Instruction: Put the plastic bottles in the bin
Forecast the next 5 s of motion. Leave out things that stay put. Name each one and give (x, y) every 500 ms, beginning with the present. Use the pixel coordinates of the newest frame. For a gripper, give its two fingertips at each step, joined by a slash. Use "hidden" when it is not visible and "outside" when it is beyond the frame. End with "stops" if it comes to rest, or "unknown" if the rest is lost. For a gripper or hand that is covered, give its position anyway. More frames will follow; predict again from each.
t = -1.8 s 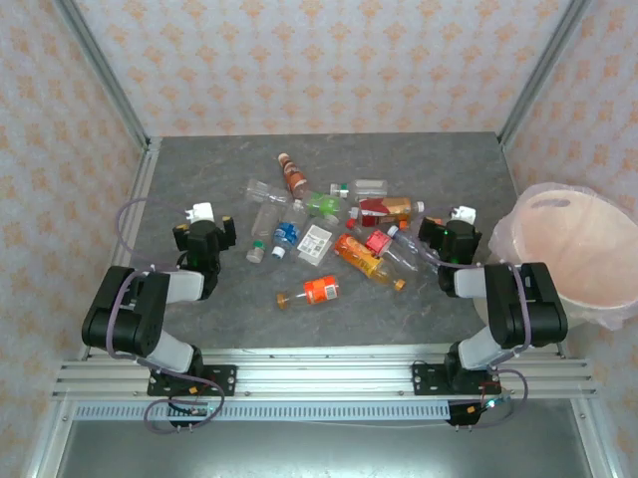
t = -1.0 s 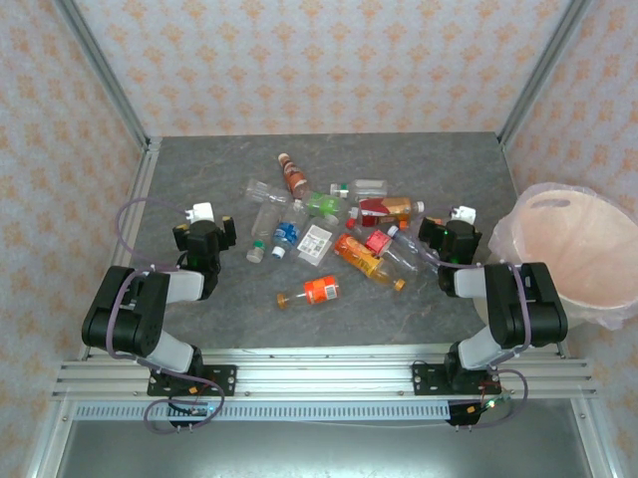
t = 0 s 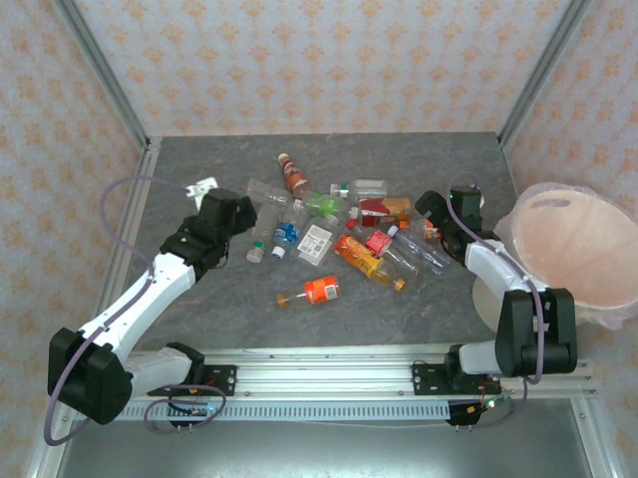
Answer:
clear bottle with orange label and orange cap: (310, 292) (310, 292) (308, 293) (309, 294) (316, 275) (323, 256) (329, 241) (335, 235) (352, 222) (424, 174) hidden
robot's left gripper: (205, 217)/(241, 204) (288, 262)/(315, 282) (300, 272)/(319, 297) (300, 285)/(316, 305) (301, 281)/(316, 294) (311, 245)/(326, 253) (333, 245)/(344, 255) (341, 242)/(350, 251) (335, 235)/(353, 249) (313, 229)/(339, 236) (300, 234)/(331, 233)
robot's right gripper: (426, 201)/(450, 223) (415, 204)/(438, 228) (419, 201)/(442, 225) (421, 203)/(444, 227) (413, 204)/(438, 224) (357, 208)/(371, 212) (329, 221)/(338, 213) (330, 223)/(336, 216) (332, 213)/(341, 208) (404, 158)/(423, 161) (563, 138)/(590, 152)

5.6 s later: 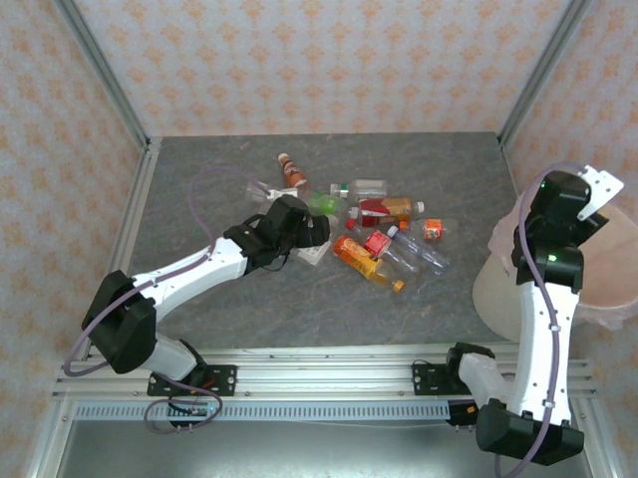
clear bottle with green neck band: hidden hidden hidden hidden (263, 229) (263, 229) (263, 229) (261, 228) (257, 226) (267, 220) (283, 218)
robot's left gripper: (286, 228)/(321, 224) (283, 234)/(318, 232) (282, 234)/(318, 232) (280, 237)/(315, 235) (267, 232)/(303, 228) (232, 231)/(265, 227) (248, 224)/(275, 223) (252, 233)/(274, 234) (249, 232)/(267, 233) (264, 221)/(278, 222) (285, 218)/(295, 225)
robot's right gripper: (574, 196)/(596, 212) (553, 205)/(572, 221) (549, 189)/(568, 204) (543, 184)/(563, 200) (540, 189)/(570, 215) (523, 176)/(557, 205) (498, 173)/(532, 195) (462, 174)/(495, 185) (430, 175)/(458, 183) (358, 184)/(385, 188) (306, 188)/(322, 183)

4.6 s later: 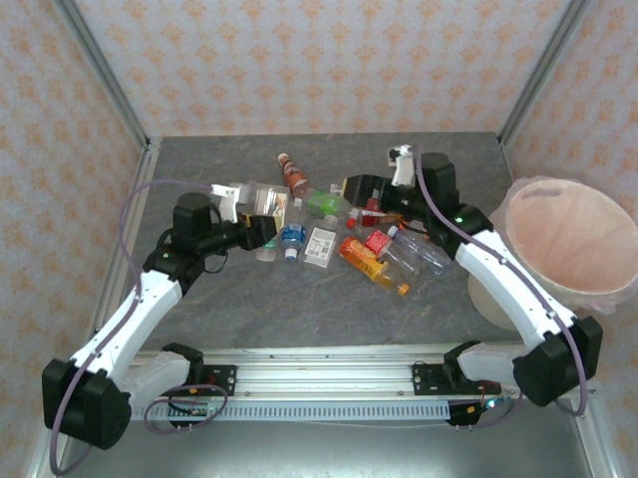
clear bottle with green neck band: (269, 219) (286, 218) (281, 212) (280, 212) (284, 214) (306, 206) (383, 168) hidden hidden hidden hidden
robot's left gripper: (266, 219)/(279, 221) (285, 216)/(295, 222) (275, 209)/(292, 216) (273, 210)/(291, 216) (276, 212)/(294, 219) (273, 211)/(302, 221) (239, 210)/(275, 212) (242, 214)/(279, 212) (249, 216)/(284, 210) (249, 219)/(283, 210) (253, 228)/(286, 218)
robot's right gripper: (345, 185)/(372, 189) (301, 188)/(318, 181) (279, 190)/(302, 189) (274, 187)/(291, 187) (277, 193)/(291, 192) (295, 188)/(311, 187) (375, 148)/(397, 149) (496, 127)/(528, 133) (589, 164)/(622, 177) (560, 214)/(586, 224) (547, 213)/(573, 224)

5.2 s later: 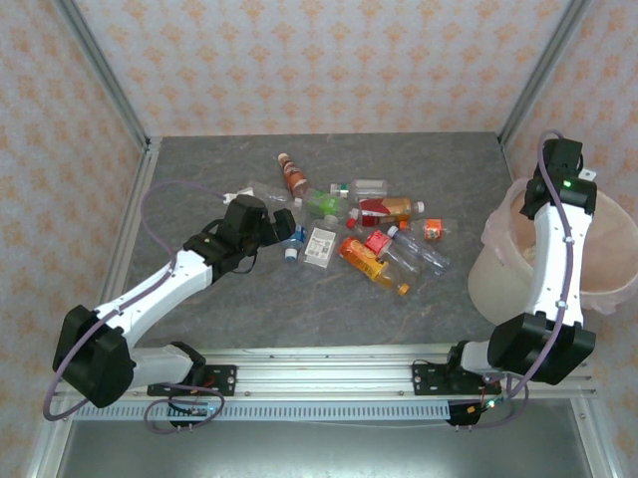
water bottle with blue label: (293, 230) (293, 230) (293, 230) (293, 230) (295, 229) (294, 231) (291, 229) (302, 215) (317, 208) (324, 207) (328, 207)
robot's left gripper: (254, 230)/(287, 219) (256, 237)/(289, 226) (267, 245)/(300, 237) (273, 235)/(301, 231) (280, 232)/(307, 229) (280, 239)/(301, 238) (279, 239)/(299, 238) (296, 221)/(315, 221) (324, 209)/(336, 214) (337, 209)/(346, 216) (339, 209)/(348, 215)
robot's right gripper: (545, 212)/(574, 225) (549, 204)/(581, 222) (521, 169)/(558, 197) (479, 163)/(510, 182) (475, 164)/(504, 182) (423, 172)/(453, 183) (397, 178)/(429, 184) (368, 178)/(396, 188) (338, 173)/(355, 183) (318, 182)/(333, 186) (320, 180)/(330, 183)

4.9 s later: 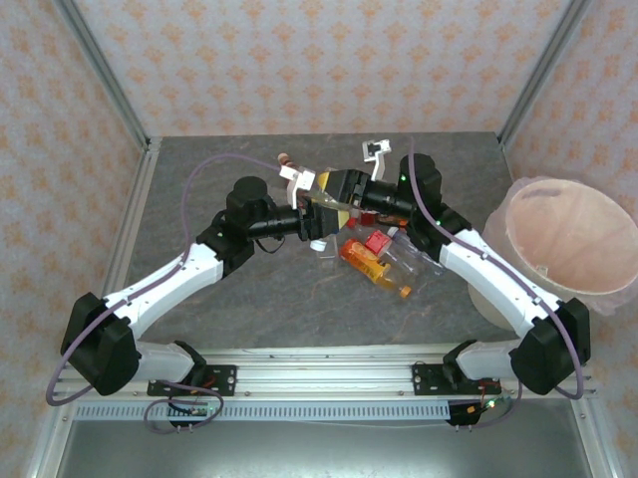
water bottle with blue label: (328, 207) (339, 205) (364, 200) hidden hidden hidden hidden (592, 257) hidden hidden hidden
robot's left gripper: (339, 209)/(348, 215) (336, 207)/(351, 216) (328, 207)/(348, 217) (312, 203)/(338, 209) (309, 223)/(338, 219) (305, 233)/(335, 226) (297, 247)/(328, 238) (308, 248)/(341, 246) (304, 251)/(338, 251) (314, 248)/(349, 250) (315, 248)/(346, 252)
robot's right gripper: (319, 180)/(329, 183) (323, 181)/(333, 183) (351, 175)/(370, 177) (433, 155)/(460, 158) (536, 145)/(567, 155) (591, 190)/(620, 204) (595, 222)/(621, 233) (589, 232)/(620, 247) (581, 212)/(620, 242) (543, 179)/(576, 215) (469, 170)/(494, 195)

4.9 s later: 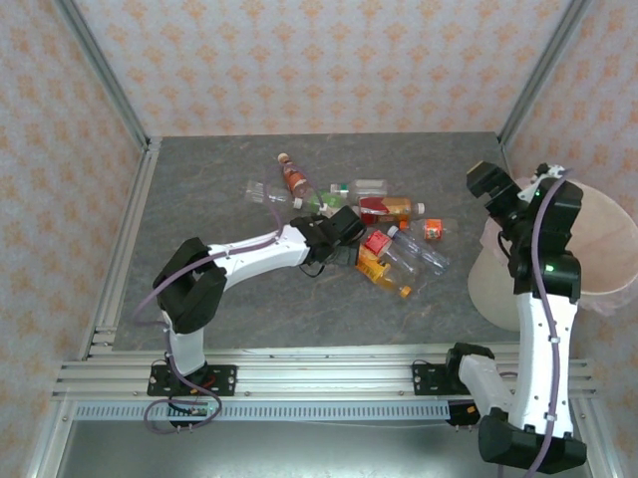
square clear bottle with white label: (328, 237) (330, 237) (328, 224) (320, 208) (300, 185) (318, 171) (340, 172) (348, 171) (354, 171) (375, 176) (415, 167)
robot's left gripper: (315, 247)/(348, 251) (314, 248)/(340, 252) (314, 252)/(333, 255) (311, 224)/(331, 226) (287, 204)/(302, 202) (310, 187)/(317, 185) (338, 196)/(341, 195) (343, 192)/(345, 190) (345, 192)/(347, 190) (337, 203)/(352, 198) (312, 200)/(335, 195)
robot's right gripper: (479, 170)/(505, 196) (441, 170)/(467, 191) (435, 169)/(462, 189) (429, 171)/(454, 189) (413, 167)/(436, 180) (356, 166)/(373, 175) (347, 148)/(357, 162) (350, 144)/(353, 155) (354, 149)/(357, 155) (375, 157)/(384, 164) (418, 145)/(433, 152)

